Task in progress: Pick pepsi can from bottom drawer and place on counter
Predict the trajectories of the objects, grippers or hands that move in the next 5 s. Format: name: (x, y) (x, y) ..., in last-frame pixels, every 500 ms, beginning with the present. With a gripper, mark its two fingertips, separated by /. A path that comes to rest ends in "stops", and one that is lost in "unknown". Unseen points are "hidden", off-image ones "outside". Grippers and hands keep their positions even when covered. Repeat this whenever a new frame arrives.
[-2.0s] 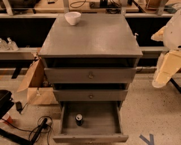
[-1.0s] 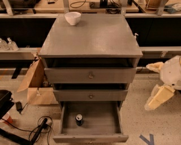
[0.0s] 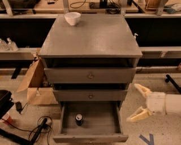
blue pepsi can: (79, 120) (79, 120) (79, 120) (79, 120) (79, 120) (79, 120) (79, 120) (79, 120) (79, 120) (81, 119) (87, 112)
robot gripper: (135, 85)/(127, 120) (122, 90)/(115, 122) (109, 96)/(102, 124) (104, 99)/(98, 125) (99, 101)/(93, 127) (93, 104)/(89, 128) (87, 105)/(84, 129) (81, 108)/(80, 130) (78, 112)/(77, 128) (77, 113)/(77, 123) (84, 106)/(84, 115)

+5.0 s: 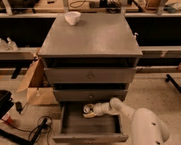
blue pepsi can: (87, 112) (95, 111) (104, 103) (110, 88) (113, 73) (114, 70) (119, 59) (121, 28) (117, 17) (113, 20) (113, 27)
robot gripper: (84, 106)/(84, 115) (91, 104)/(90, 114) (100, 95)/(99, 105) (106, 79)/(104, 89) (109, 65)/(106, 73) (110, 61)/(107, 70) (116, 48)/(111, 57) (117, 17)/(113, 24) (113, 8)/(109, 14) (109, 11)/(106, 16) (110, 20)/(107, 24)

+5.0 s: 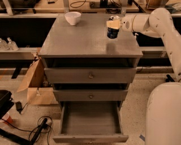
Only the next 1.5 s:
blue pepsi can: (113, 27) (112, 28) (111, 29) (111, 32)
robot gripper: (110, 20)/(107, 24) (108, 20)/(105, 24) (108, 21)/(103, 25) (108, 22)/(101, 27)

